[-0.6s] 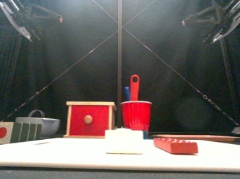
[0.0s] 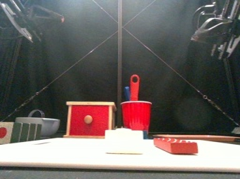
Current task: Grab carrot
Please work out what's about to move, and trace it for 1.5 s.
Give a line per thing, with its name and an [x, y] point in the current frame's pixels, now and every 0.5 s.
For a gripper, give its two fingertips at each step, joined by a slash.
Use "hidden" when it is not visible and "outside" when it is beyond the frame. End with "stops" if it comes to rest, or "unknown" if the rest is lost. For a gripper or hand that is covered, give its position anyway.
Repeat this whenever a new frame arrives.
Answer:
left gripper: [63, 20]/[63, 19] [66, 31]/[66, 29] [66, 38]/[66, 36] [65, 41]/[65, 40]
right gripper: [195, 40]/[192, 39] [235, 56]/[229, 56] outside outside

